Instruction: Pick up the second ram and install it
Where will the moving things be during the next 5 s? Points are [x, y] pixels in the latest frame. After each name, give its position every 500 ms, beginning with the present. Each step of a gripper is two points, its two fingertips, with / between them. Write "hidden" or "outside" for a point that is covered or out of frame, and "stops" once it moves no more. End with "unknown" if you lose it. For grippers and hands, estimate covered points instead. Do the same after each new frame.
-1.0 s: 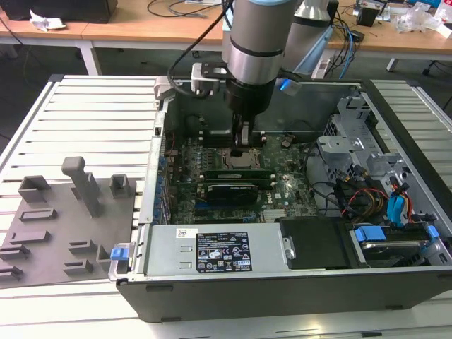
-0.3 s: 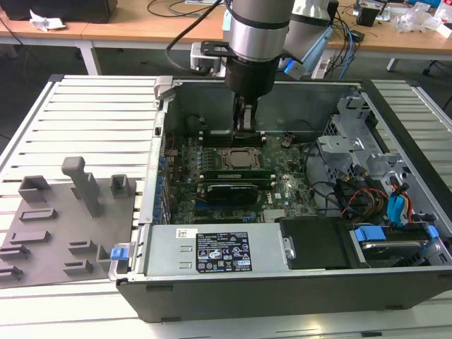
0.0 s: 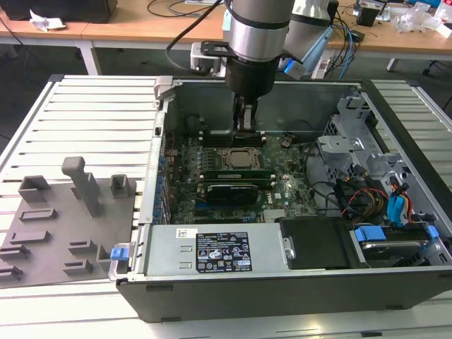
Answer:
robot gripper: [245, 133]/[238, 141] [264, 141]/[253, 150] [276, 149]/[264, 157] [277, 154]/[265, 161] [272, 157]/[261, 163] [267, 160]/[256, 165] [262, 162]/[252, 168] [256, 165]/[246, 170] [241, 167]/[234, 171] [229, 170]/[224, 174] [229, 169]/[224, 173]

